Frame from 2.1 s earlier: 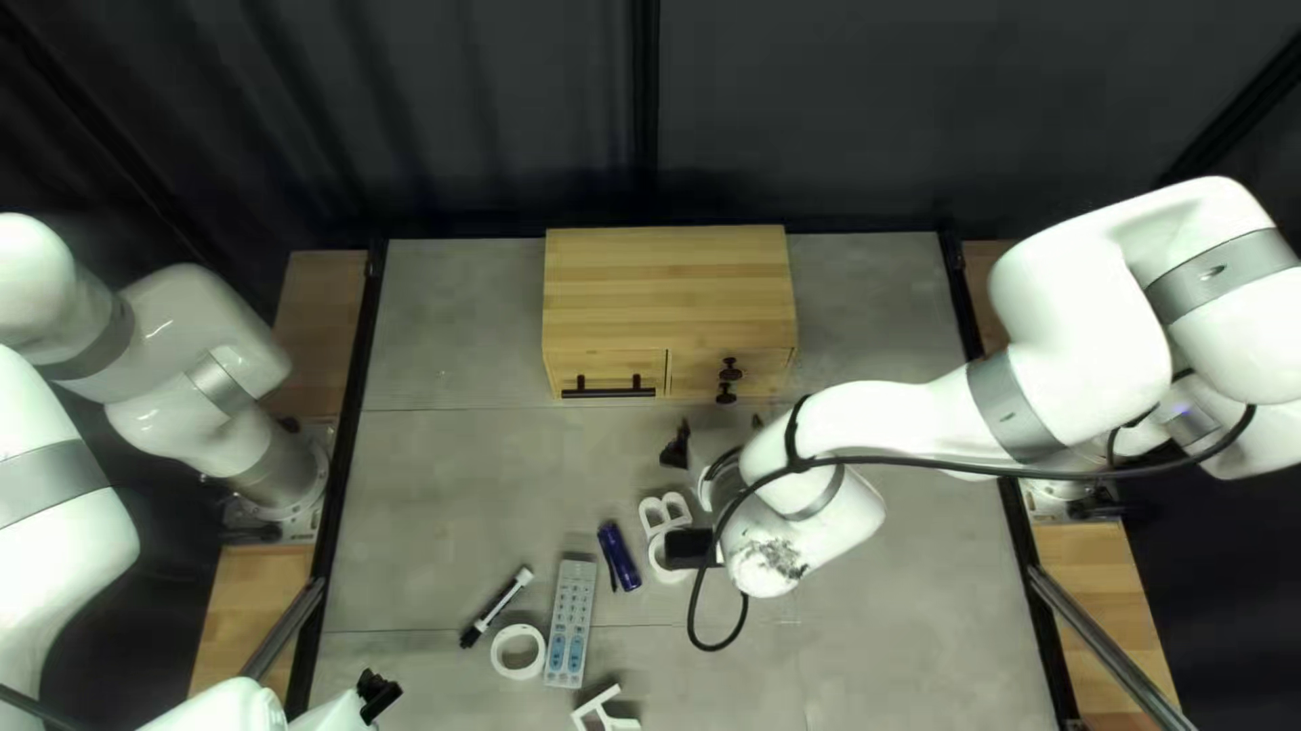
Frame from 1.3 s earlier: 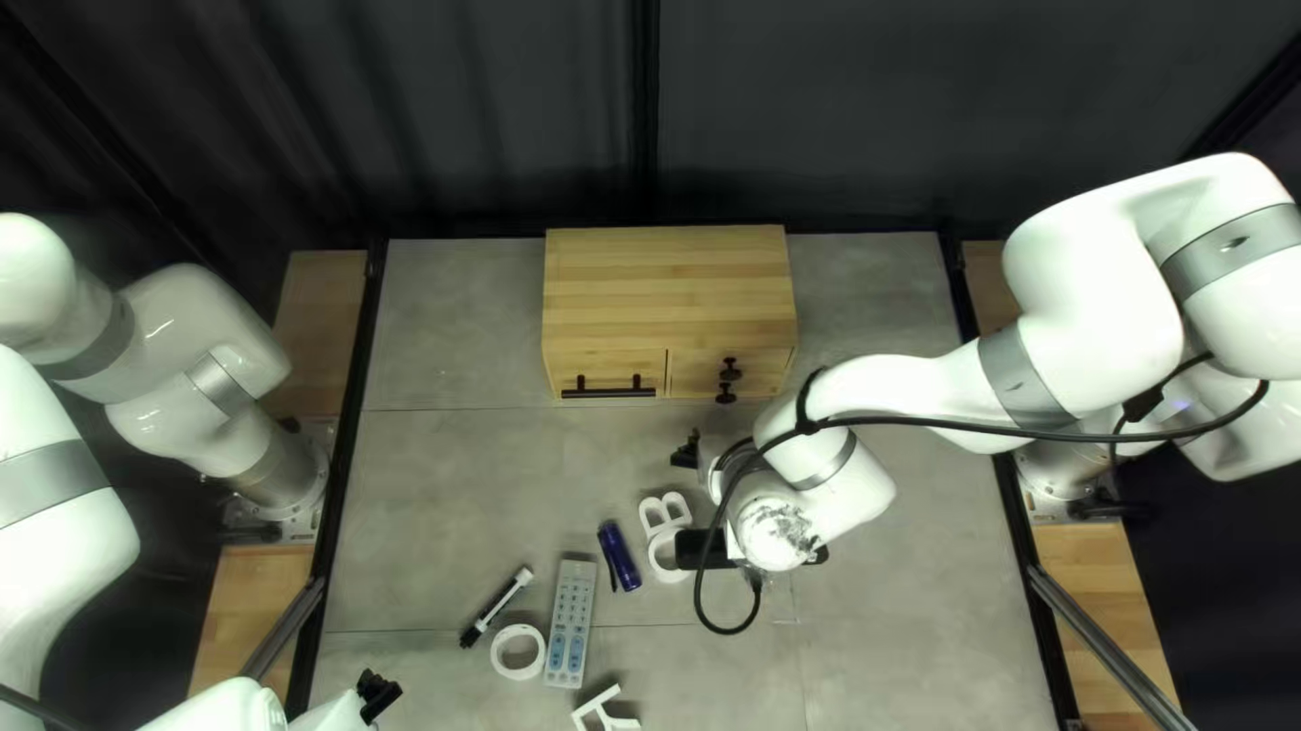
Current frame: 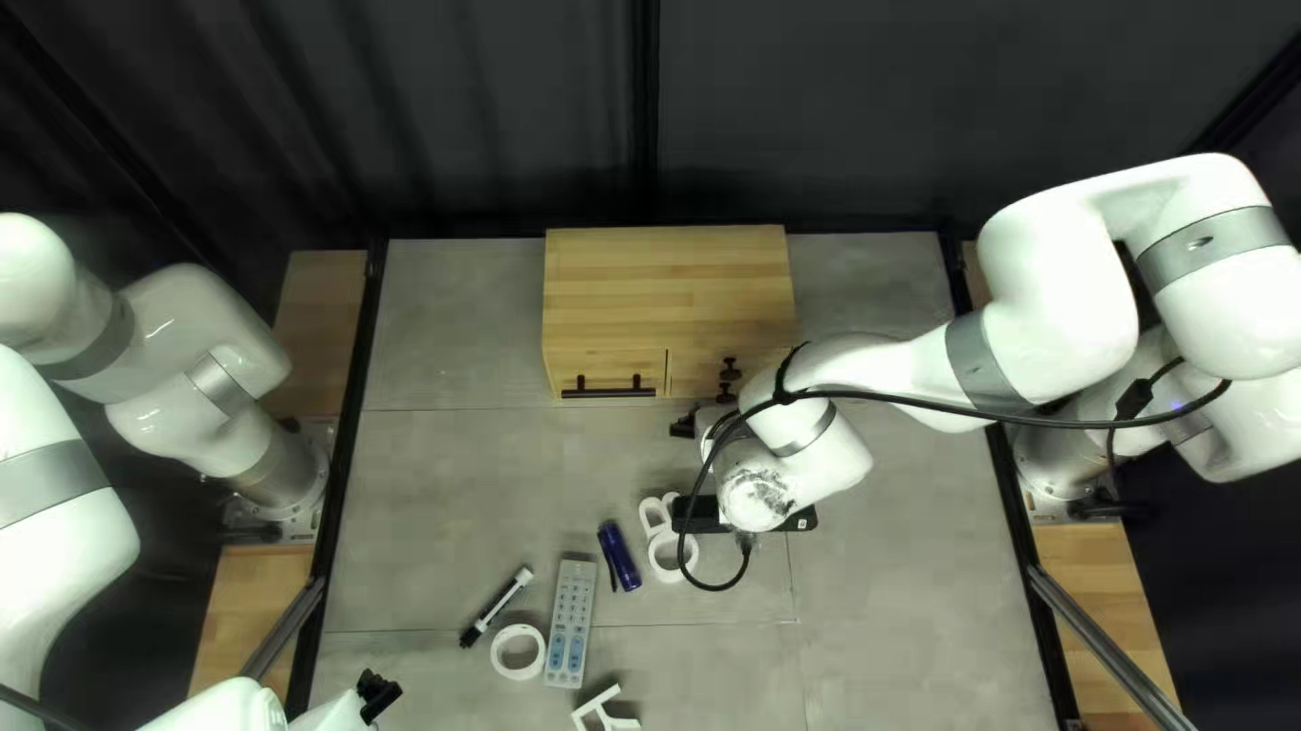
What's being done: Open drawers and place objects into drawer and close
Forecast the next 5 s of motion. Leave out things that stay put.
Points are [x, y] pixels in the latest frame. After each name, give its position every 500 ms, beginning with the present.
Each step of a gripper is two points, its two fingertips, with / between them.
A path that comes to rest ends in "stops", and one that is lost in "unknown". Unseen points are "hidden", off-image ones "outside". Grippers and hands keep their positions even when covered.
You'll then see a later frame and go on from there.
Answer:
right gripper: [695, 406]/[762, 404] [693, 404]/[760, 402] [691, 400]/[758, 398] [689, 400]/[756, 398] [697, 396]/[764, 394] [699, 398]/[766, 396] [696, 398]/[762, 396] [710, 397]/[742, 396] [718, 400]/[736, 400] [720, 408]/[735, 408] [719, 414]/[734, 414]

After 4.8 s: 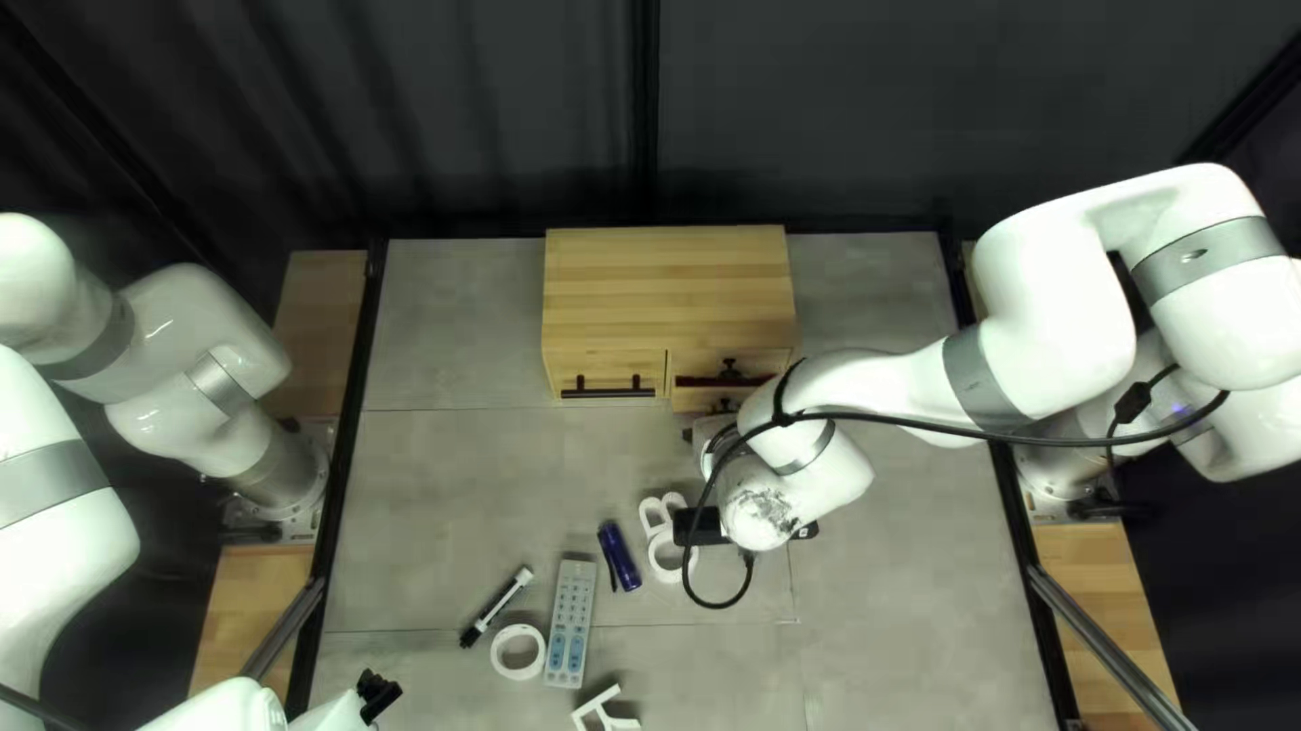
right gripper: [720, 412]/[734, 412] [719, 417]/[735, 417] [718, 421]/[736, 421] [694, 436]/[758, 434] [687, 424]/[756, 422] [687, 418]/[754, 416] [687, 418]/[754, 416] [693, 416]/[748, 414] [692, 418]/[751, 416] [700, 418]/[746, 417] [712, 418]/[733, 418]

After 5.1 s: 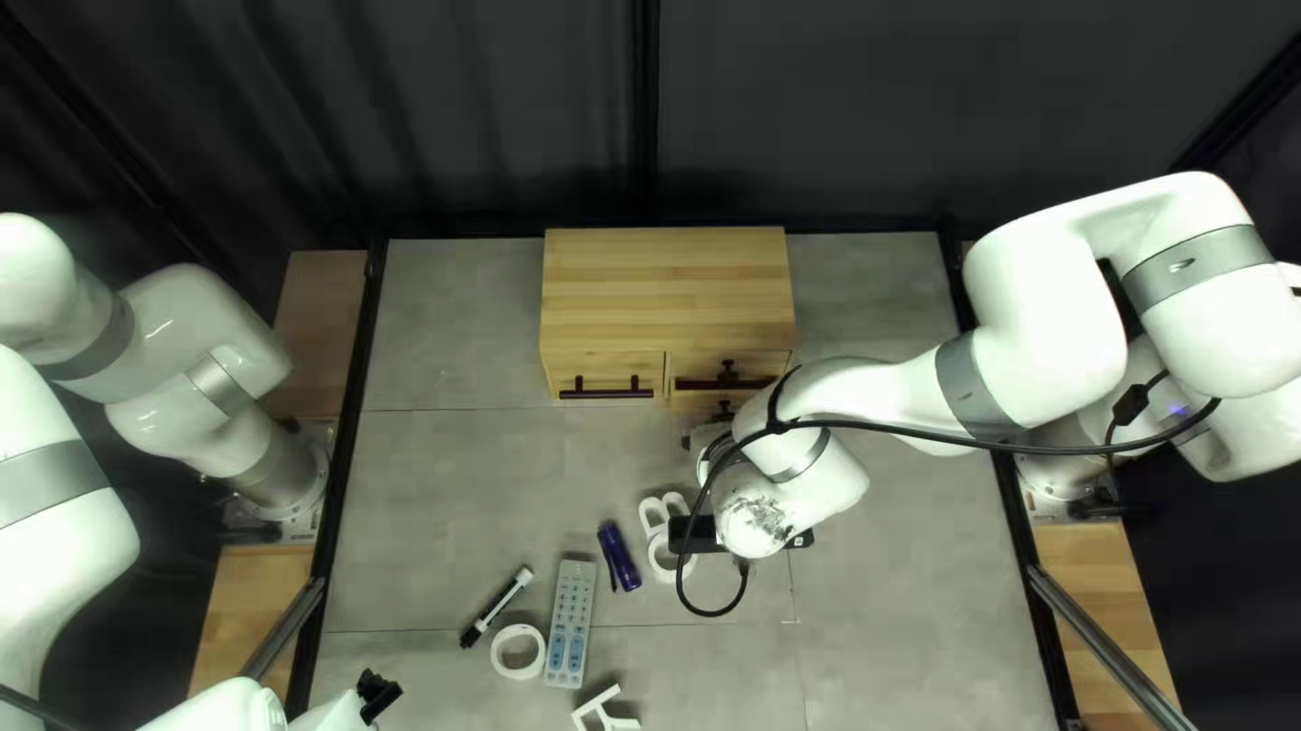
right gripper: [716, 418]/[730, 418] [718, 421]/[730, 421] [720, 422]/[732, 422] [696, 424]/[750, 422] [687, 414]/[752, 412] [699, 412]/[743, 411] [713, 416]/[738, 415] [703, 424]/[748, 422] [689, 420]/[750, 418] [694, 414]/[745, 412] [714, 413]/[730, 413]

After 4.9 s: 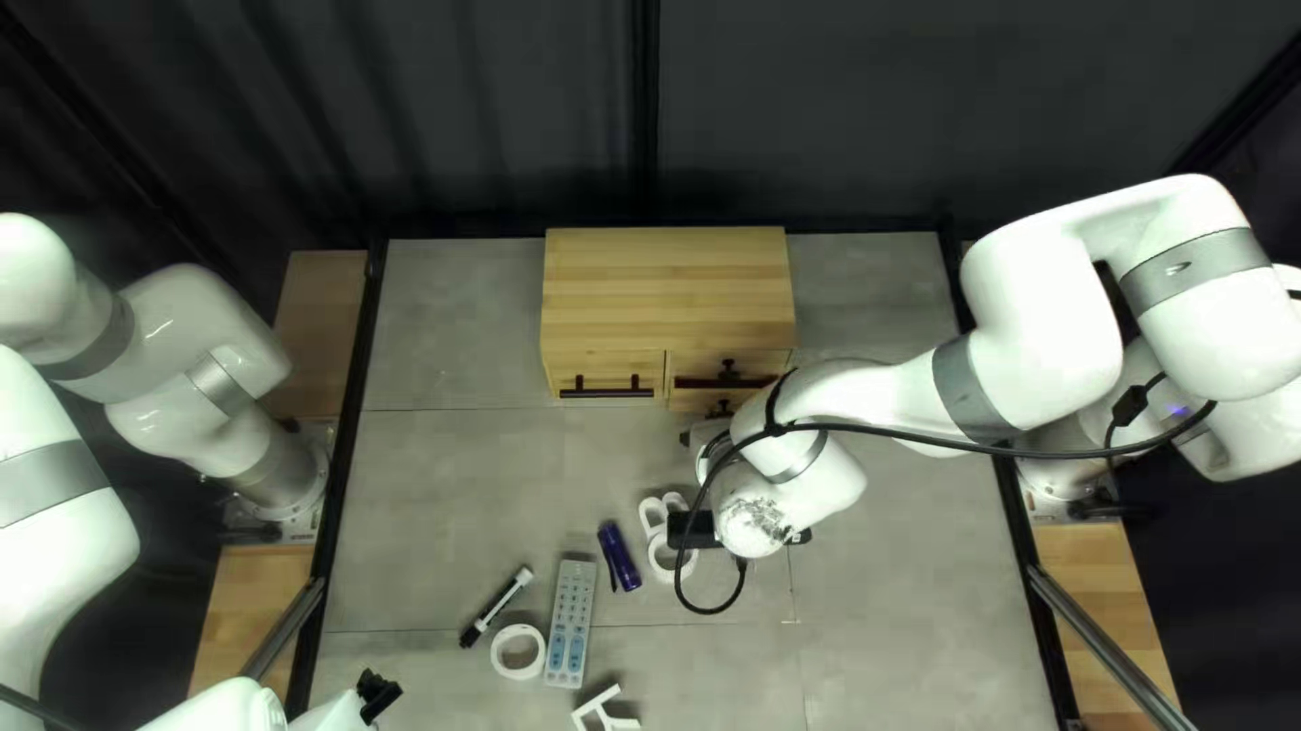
small wooden drawer with black knob: [724, 370] [724, 374] [724, 378] [724, 383] [724, 388] [724, 393] [724, 400] [724, 407] [724, 411] stops
right gripper: [713, 412]/[730, 412] [716, 414]/[732, 414] [717, 419]/[733, 419] [718, 423]/[734, 423] [716, 429]/[732, 429] [716, 435]/[732, 435] [717, 443]/[733, 443] [716, 451]/[732, 451] [716, 456]/[732, 456] [716, 461]/[732, 461] [712, 467]/[735, 466]

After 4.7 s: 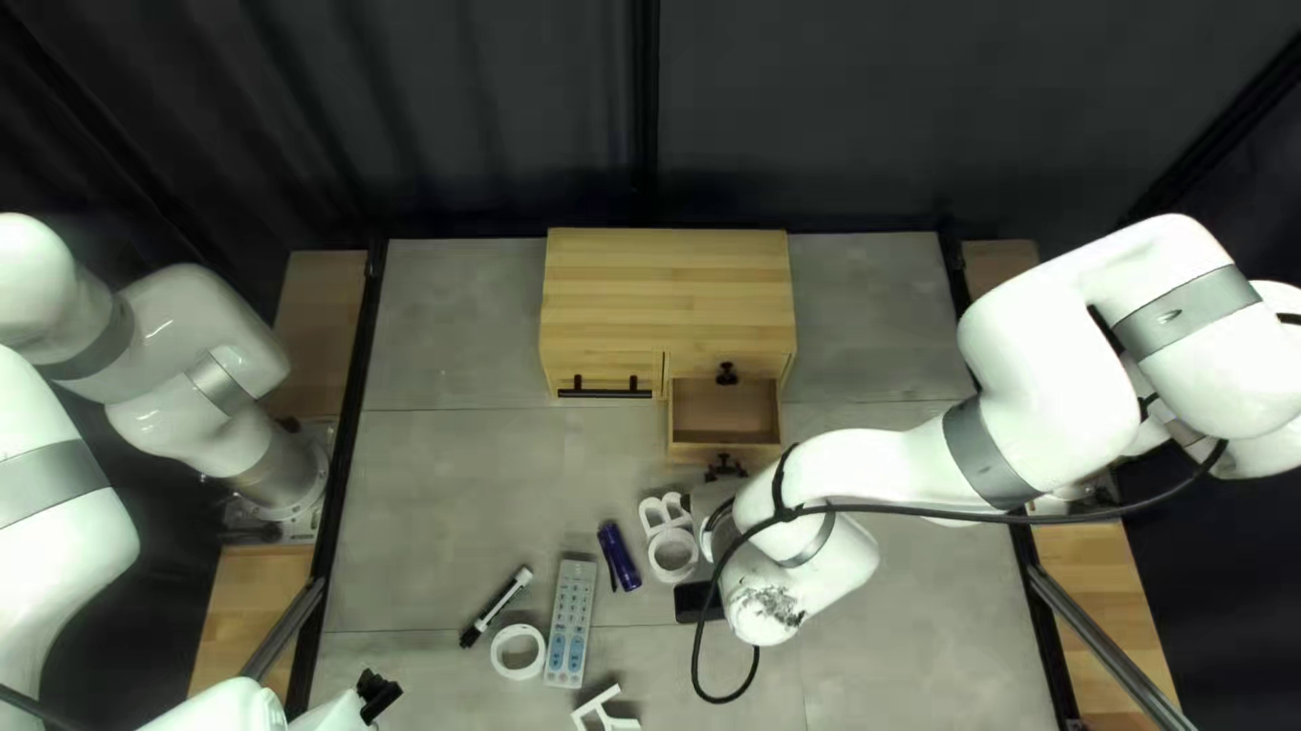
right gripper: [716, 463]/[732, 463] [709, 470]/[737, 469] [702, 477]/[742, 475] [686, 489]/[750, 486] [669, 502]/[744, 498] [648, 534]/[720, 524] [639, 554]/[709, 539] [641, 564]/[707, 545] [642, 575]/[705, 550] [648, 570]/[703, 549] [653, 563]/[702, 545]

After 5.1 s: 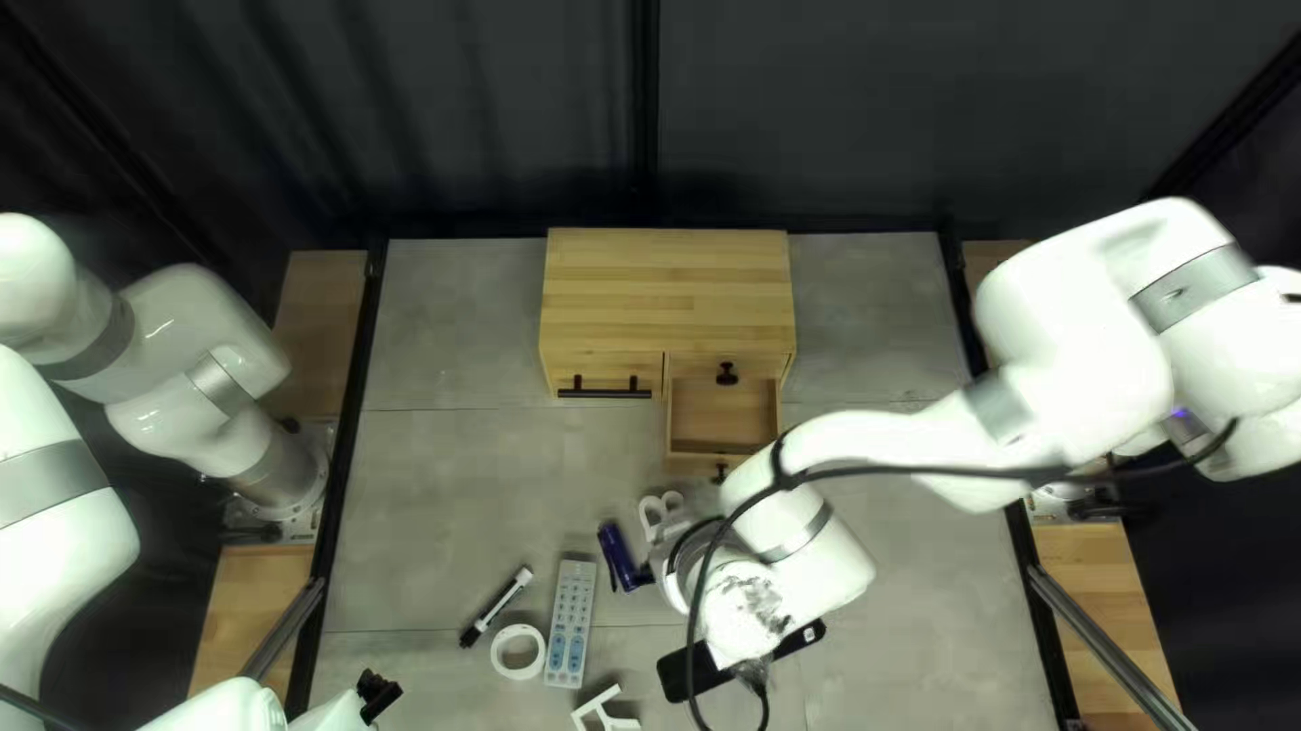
white ring: [679, 546] [701, 438] stops
white letter B: [665, 514] [665, 514] [665, 514] [665, 514] [665, 514] [665, 514] [665, 514] [665, 514] [666, 514] [673, 506] [704, 466]
right gripper: [655, 556]/[703, 540] [675, 445]/[729, 439] [668, 415]/[737, 410] [663, 420]/[738, 416] [655, 452]/[728, 444] [646, 490]/[715, 477] [636, 527]/[702, 510] [636, 533]/[697, 515] [638, 529]/[695, 511] [646, 517]/[700, 500] [677, 474]/[732, 464]

